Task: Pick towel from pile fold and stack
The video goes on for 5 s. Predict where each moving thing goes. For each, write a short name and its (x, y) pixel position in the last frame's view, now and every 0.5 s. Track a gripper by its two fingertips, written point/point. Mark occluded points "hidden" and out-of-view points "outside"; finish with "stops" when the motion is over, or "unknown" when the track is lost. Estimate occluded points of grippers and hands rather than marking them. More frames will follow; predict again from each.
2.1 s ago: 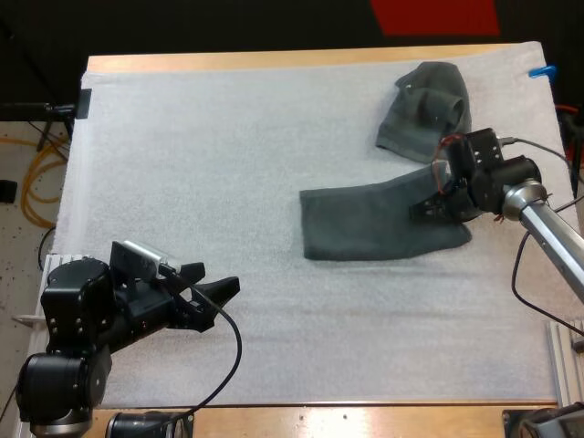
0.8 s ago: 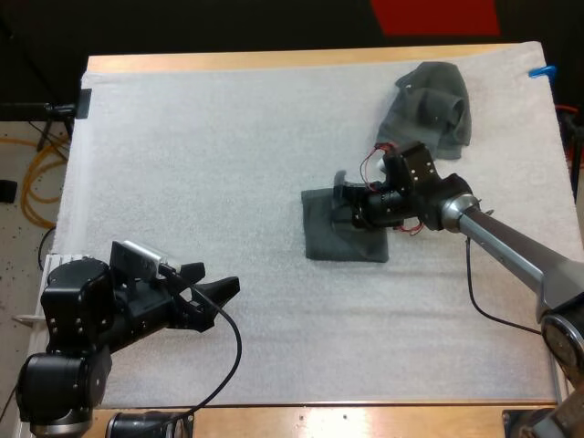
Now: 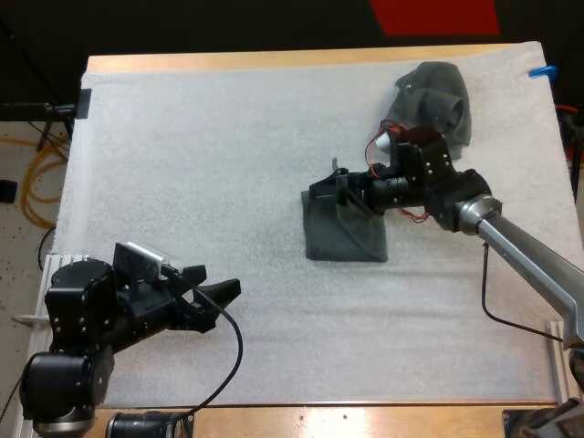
dark gray towel: (345, 222) (346, 223) (347, 225) (346, 227) (346, 228) (346, 227) (346, 227) (346, 227) (334, 226) (305, 224) (275, 223)
robot's left gripper: (207, 274)/(235, 282) (207, 275)/(235, 282) (210, 276)/(237, 284) (211, 276)/(238, 284) (210, 274)/(237, 282) (214, 238)/(241, 243) (261, 228)/(296, 227) (290, 231)/(321, 220) (313, 229)/(344, 216) (342, 237)/(357, 233) (310, 225)/(313, 225)
robot's right gripper: (317, 194)/(346, 188) (316, 208)/(346, 189) (325, 218)/(359, 192) (308, 255)/(335, 236) (302, 258)/(328, 239) (342, 232)/(378, 202) (374, 244)/(416, 215) (384, 253)/(429, 225) (388, 249)/(433, 222) stops

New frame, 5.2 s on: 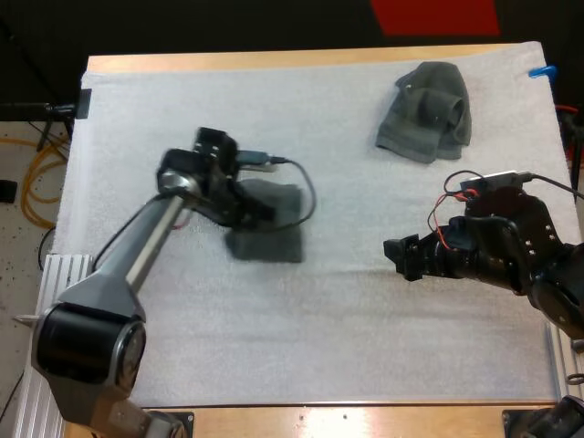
dark gray towel: (264, 222) (229, 226) (194, 230) (166, 233) stops
robot's left gripper: (258, 217)/(261, 217) (166, 221)/(170, 221) (108, 217)/(145, 220) (119, 180)/(160, 178) (108, 201)/(153, 204) (104, 248)/(154, 260) (57, 363)/(115, 375) (60, 411)/(115, 419) (95, 343)/(144, 349) (129, 317)/(172, 323) (128, 314)/(172, 320)
robot's right gripper: (388, 249)/(433, 222) (374, 250)/(416, 221) (368, 248)/(408, 217) (375, 240)/(417, 210) (472, 199)/(526, 177) (524, 228)/outside (562, 331)/outside (556, 346)/outside (536, 317)/outside (516, 318)/(579, 299) (516, 319)/(579, 300)

